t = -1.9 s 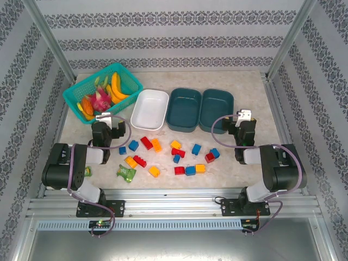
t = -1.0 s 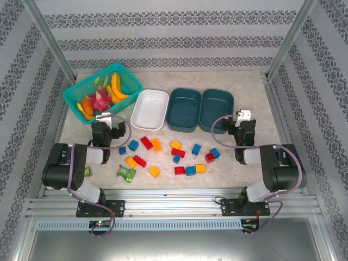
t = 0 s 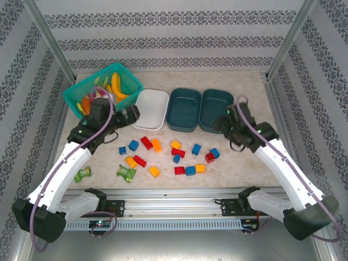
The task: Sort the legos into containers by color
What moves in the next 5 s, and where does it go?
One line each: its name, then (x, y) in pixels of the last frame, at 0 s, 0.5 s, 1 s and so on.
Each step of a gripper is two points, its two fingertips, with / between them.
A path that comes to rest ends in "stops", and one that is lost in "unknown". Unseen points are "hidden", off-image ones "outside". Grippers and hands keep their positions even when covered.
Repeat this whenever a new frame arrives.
small red lego brick: (210, 158) (210, 158) (209, 157) (209, 146) (213, 111) stops
robot's left gripper: (117, 117)/(136, 111) (143, 144)/(159, 142) (147, 144)/(164, 143) (149, 140)/(166, 138) (167, 106)/(183, 101) (178, 102)/(194, 97) (169, 102)/(187, 96) (116, 143)/(133, 133) (114, 160)/(128, 152) (116, 156)/(128, 152) (117, 154)/(127, 151)
robot's right gripper: (217, 125)/(231, 134) (209, 153)/(219, 166) (207, 154)/(212, 161) (205, 140)/(209, 144) (213, 107)/(216, 111) (214, 111)/(218, 114) (214, 95)/(222, 102) (178, 136)/(191, 135) (170, 150)/(181, 146) (168, 152)/(179, 148) (167, 151)/(179, 147)

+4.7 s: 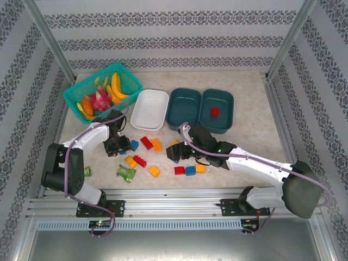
small blue lego brick: (122, 151) hidden hidden hidden hidden (144, 116) stops
small orange lego brick: (200, 169) (200, 169) (200, 169) (200, 169) (200, 169) (200, 169) (201, 165) (201, 161) (195, 142) (185, 116) (183, 115)
robot's left gripper: (117, 154)/(127, 151) (119, 152)/(126, 151) (118, 141)/(123, 140) (138, 112)/(143, 111) (144, 116)/(150, 116) (141, 111)/(157, 111) (143, 131)/(160, 132) (137, 139)/(154, 139) (138, 134)/(155, 132) (140, 120)/(157, 116) (135, 122)/(152, 116)
robot's right gripper: (167, 151)/(178, 147) (167, 151)/(178, 147) (164, 141)/(175, 138) (169, 118)/(181, 120) (180, 119)/(192, 123) (199, 140)/(208, 150) (202, 159)/(206, 172) (199, 164)/(200, 172) (200, 132)/(203, 137) (184, 108)/(188, 112) (180, 109)/(189, 115)

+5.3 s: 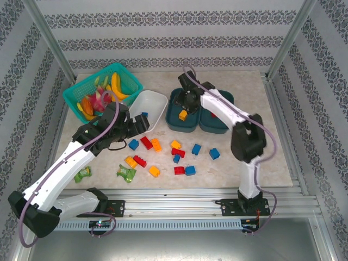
blue lego brick: (134, 145) (134, 145) (133, 145) (132, 145) (131, 146) hidden (142, 125) stops
long orange lego brick: (131, 162) (131, 162) (131, 162) (131, 162) (131, 162) (131, 162) (131, 162) (131, 162) (131, 162) (132, 159) (135, 146)
robot's left gripper: (128, 130)/(145, 123) (124, 153)/(136, 143) (128, 152)/(139, 142) (130, 149)/(137, 143) (125, 145)/(131, 140) (134, 119)/(141, 116) (137, 124)/(148, 120) (131, 107)/(145, 100) (118, 159)/(128, 151) (125, 163)/(132, 155) (126, 164)/(132, 157)
robot's right gripper: (177, 104)/(187, 109) (156, 144)/(167, 138) (159, 148)/(170, 140) (159, 148)/(170, 141) (159, 146)/(170, 139) (162, 122)/(175, 119) (166, 121)/(179, 119) (168, 120)/(182, 118) (155, 138)/(166, 130) (148, 155)/(157, 145) (148, 154)/(157, 144)

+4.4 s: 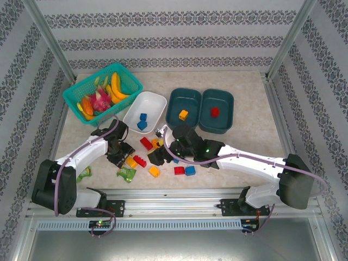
long orange lego brick: (131, 162) (135, 148) (138, 134) (142, 121) (175, 112) (176, 120) stops
long red lego brick: (140, 161) (142, 159) (144, 158) (146, 156) (146, 156) (146, 156) (146, 156) (146, 156) (159, 147) (181, 133) (202, 119)
robot's left gripper: (124, 164)/(131, 155) (126, 164)/(132, 156) (127, 163)/(131, 158) (138, 121)/(142, 117) (174, 110)/(179, 109) (172, 117)/(181, 114) (147, 108)/(160, 103) (109, 153)/(124, 146) (107, 166)/(122, 158) (110, 165)/(125, 158) (142, 133)/(158, 128)
robot's right gripper: (148, 155)/(158, 145) (148, 154)/(157, 145) (150, 154)/(159, 144) (170, 126)/(183, 121) (190, 112)/(205, 113) (192, 115)/(206, 116) (165, 135)/(178, 129) (142, 155)/(154, 148) (144, 161)/(153, 155) (146, 157)/(151, 154) (190, 114)/(196, 114)

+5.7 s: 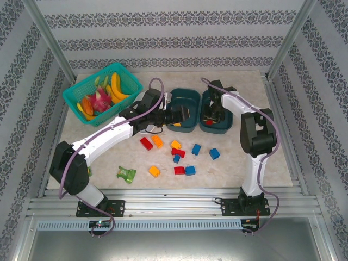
long red lego brick: (146, 144) (146, 144) (146, 144) hidden hidden hidden hidden hidden (158, 125) (194, 121) (216, 123)
robot's left gripper: (172, 120)/(188, 116) (171, 119)/(187, 115) (148, 124)/(164, 118) (113, 154)/(128, 145) (105, 162)/(119, 152) (105, 162)/(119, 152) (106, 162)/(120, 152) (107, 160)/(122, 150) (116, 152)/(132, 144) (152, 128)/(167, 122) (172, 123)/(187, 119)
robot's right gripper: (206, 120)/(212, 121) (204, 117)/(213, 119) (170, 119)/(180, 115) (145, 152)/(154, 144) (144, 151)/(153, 144) (144, 149)/(153, 142) (144, 148)/(152, 143) (145, 148)/(150, 145) (149, 142)/(154, 139) (203, 114)/(209, 114) (214, 123)/(220, 125)

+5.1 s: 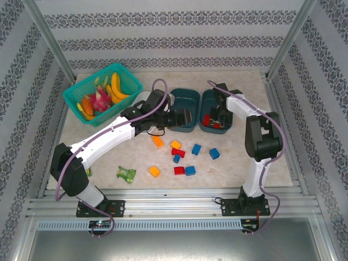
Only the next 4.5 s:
long orange lego brick: (158, 141) (158, 141) (158, 141) hidden hidden (172, 141) (189, 122) stops
robot's left gripper: (173, 123)/(189, 119) (176, 121)/(192, 118) (155, 139)/(170, 135) (151, 146)/(164, 141) (155, 146)/(163, 143) (160, 144)/(165, 142) (187, 123)/(192, 121) (185, 122)/(190, 120) (184, 124)/(193, 121) (160, 120)/(174, 116)
robot's right gripper: (214, 124)/(219, 125) (210, 121)/(221, 124) (189, 123)/(204, 123) (191, 137)/(205, 134) (192, 138)/(205, 136) (191, 136)/(205, 133) (198, 118)/(213, 118) (202, 117)/(217, 117) (199, 119)/(214, 120) (187, 133)/(202, 129)

